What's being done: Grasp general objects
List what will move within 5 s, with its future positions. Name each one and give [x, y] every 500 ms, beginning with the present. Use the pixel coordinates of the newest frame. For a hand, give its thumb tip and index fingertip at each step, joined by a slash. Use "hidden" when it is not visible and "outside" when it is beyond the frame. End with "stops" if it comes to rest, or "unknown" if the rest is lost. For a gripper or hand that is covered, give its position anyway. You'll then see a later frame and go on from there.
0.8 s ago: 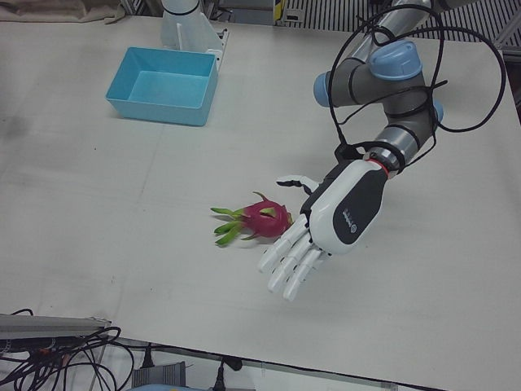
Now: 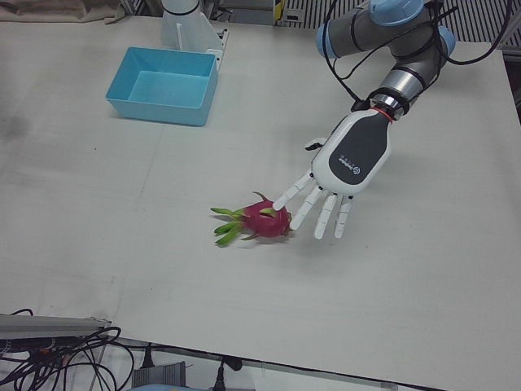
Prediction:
five-fingered robot hand: [306, 147]/[275, 207] [278, 147]/[239, 208] [260, 150]/[219, 214] [260, 161]/[224, 227] [261, 172]/[230, 241] [261, 179]/[232, 248] [260, 184]/[231, 248] [257, 187]/[228, 246] [255, 190]/[227, 243] [256, 193]/[231, 235] [257, 196]/[234, 227]

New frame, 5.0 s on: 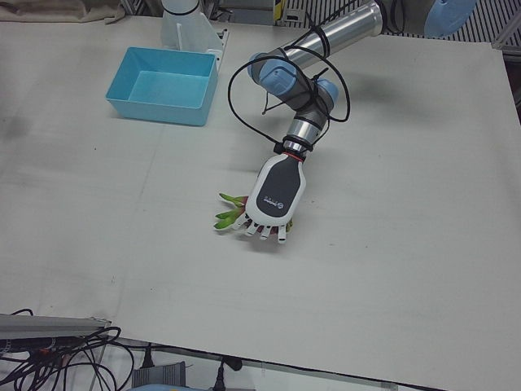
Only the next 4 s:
pink dragon fruit with green leaves: [260, 214] [210, 176] [161, 137] [111, 99] [113, 85] [119, 73] [124, 61] [138, 71] [152, 83]
five-fingered robot hand: [257, 196]/[234, 227] [207, 161]/[182, 190] [156, 125]/[130, 152] [106, 89]/[77, 115] [110, 75]/[75, 102] [117, 62]/[76, 92] [124, 50]/[77, 81] [130, 44]/[77, 77] [136, 40]/[77, 73]

